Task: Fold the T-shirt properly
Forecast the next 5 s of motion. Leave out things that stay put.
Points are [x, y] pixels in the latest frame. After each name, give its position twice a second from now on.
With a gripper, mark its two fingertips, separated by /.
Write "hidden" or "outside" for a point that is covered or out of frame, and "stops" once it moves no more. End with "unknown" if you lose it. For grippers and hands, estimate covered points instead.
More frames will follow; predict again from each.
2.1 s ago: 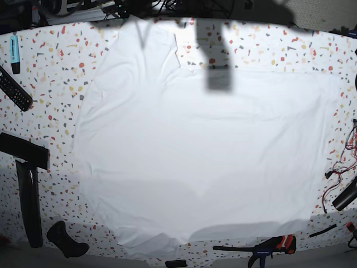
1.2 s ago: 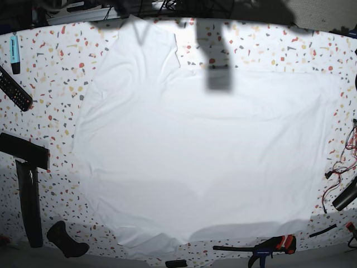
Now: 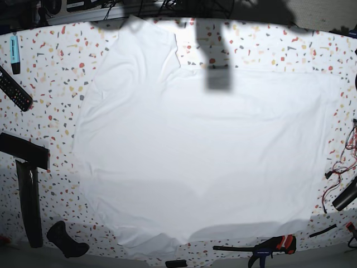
robot's left gripper: outside outside [296, 15]/[279, 9] [304, 62]/[288, 50] [321, 82]/[314, 67] [324, 84]/[318, 70] [320, 86]/[314, 71] [327, 81]/[321, 66] [325, 89]/[317, 76] [326, 82]/[326, 81] [327, 87]/[322, 78]
robot's right gripper: outside outside outside [90, 30]/[85, 44] [82, 36]/[78, 50] [80, 45]/[74, 59] [83, 43]/[76, 56] [83, 43]/[76, 56] [83, 43]/[76, 57] [98, 42]/[89, 56] [97, 52]/[88, 66]

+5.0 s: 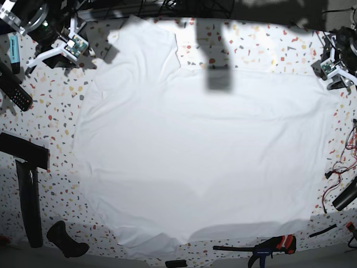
white T-shirt: [195, 147] [195, 147] [195, 147] [195, 147] [195, 148] [196, 149] [196, 150] [196, 150] [196, 155] [196, 160] [195, 165]
robot's left gripper: [327, 87]/[322, 78] [321, 83]/[321, 82] [316, 80]/[316, 80] [316, 80]/[316, 79] [316, 80]/[316, 79] [315, 81]/[315, 81] [314, 84]/[314, 84] [315, 84]/[315, 83] [316, 85]/[315, 85] [324, 101]/[323, 100] [324, 127]/[323, 127]
robot's right gripper: [97, 52]/[88, 66] [109, 43]/[99, 58] [139, 4]/[135, 26] [140, 5]/[139, 24] [135, 14]/[135, 17] [152, 32]/[151, 33] [149, 79]/[148, 80] [143, 68]/[142, 69] [135, 92]/[134, 94] [130, 138]/[128, 139] [136, 156]/[134, 157]

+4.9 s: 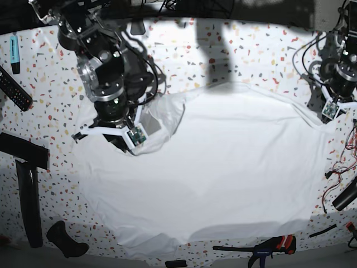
white T-shirt: [195, 164] [195, 170] [195, 174] [195, 178] stops
robot's left gripper: [323, 122]/[323, 122] [328, 131]/[328, 131] [327, 136]/[327, 136] [325, 145]/[325, 145] [314, 143]/[314, 143] [314, 143]/[314, 143] [316, 145]/[316, 145] [317, 146]/[317, 146] [321, 162]/[321, 162] [323, 168]/[323, 168] [323, 171]/[322, 171]
robot's right gripper: [135, 155]/[134, 156] [132, 172]/[130, 173] [131, 180]/[130, 180] [121, 196]/[120, 196] [139, 207]/[137, 208] [150, 209]/[149, 210] [139, 215]/[137, 216] [133, 218]/[121, 224] [107, 217]/[92, 218] stops

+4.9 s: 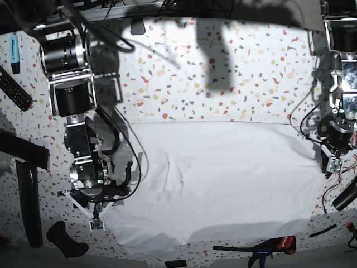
white T-shirt: [195, 180] [195, 180] [195, 180] [195, 180] [197, 171] [197, 152] [194, 133] [189, 119] [186, 113] [183, 109] [181, 105]
robot's left gripper: [323, 171]/[322, 171] [333, 176]/[319, 171] [294, 167]/[282, 161] [306, 145]/[294, 143] [309, 131]/[297, 127] [312, 103]/[300, 98] [315, 82]/[302, 75] [314, 62]/[301, 54] [315, 47]/[302, 39] [318, 67]/[303, 59] [312, 68]/[298, 63]
robot's right gripper: [106, 215]/[92, 216] [106, 214]/[92, 215] [148, 200]/[135, 204] [145, 157]/[133, 162] [150, 137]/[138, 143] [145, 97]/[133, 105] [131, 72]/[119, 80] [119, 63]/[106, 71] [114, 52]/[101, 60] [107, 53]/[94, 60] [106, 52]/[93, 60]

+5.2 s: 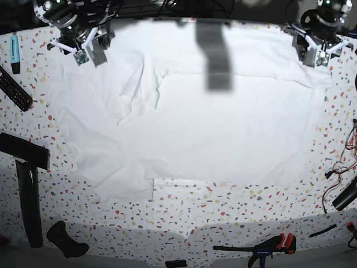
robot's left gripper: [312, 59]/[297, 54] [311, 56]/[297, 50] [311, 51]/[297, 45] [310, 51]/[295, 45] [314, 109]/[297, 103] [322, 184]/[299, 178] [310, 202]/[294, 203] [306, 174]/[292, 179] [283, 178]/[269, 182] [283, 179]/[282, 180] [283, 179]/[282, 179]
robot's right gripper: [107, 47]/[93, 55] [102, 51]/[89, 58] [97, 68]/[83, 75] [97, 69]/[83, 75] [97, 104]/[81, 111] [93, 125]/[75, 132] [94, 125]/[75, 132] [93, 122]/[74, 129] [93, 122]/[74, 129] [93, 129]/[74, 136] [85, 185]/[69, 188]

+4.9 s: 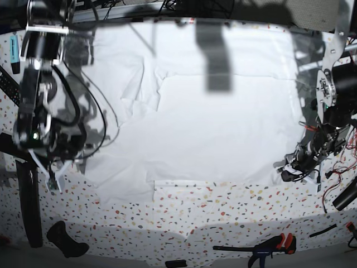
white T-shirt: [181, 104] [181, 104] [181, 104] [181, 104] [181, 104] [181, 106] [181, 107] [182, 106] [184, 101] [185, 91] [186, 79]
robot's left gripper: [283, 179]/[282, 180] [279, 180]/[278, 180] [278, 179]/[277, 179] [278, 179]/[277, 179] [278, 179]/[277, 179] [288, 190]/[287, 190] [289, 191]/[288, 191] [297, 184]/[297, 184] [296, 172]/[295, 172] [303, 146]/[302, 146] [316, 122]/[315, 122]
robot's right gripper: [83, 175]/[68, 177] [94, 200]/[80, 201] [102, 191]/[88, 195] [105, 185]/[92, 192] [105, 179]/[96, 184] [98, 184]/[97, 184] [97, 194]/[96, 194] [106, 191]/[105, 191] [79, 181]/[79, 182] [67, 140]/[66, 141] [74, 114]/[73, 115]

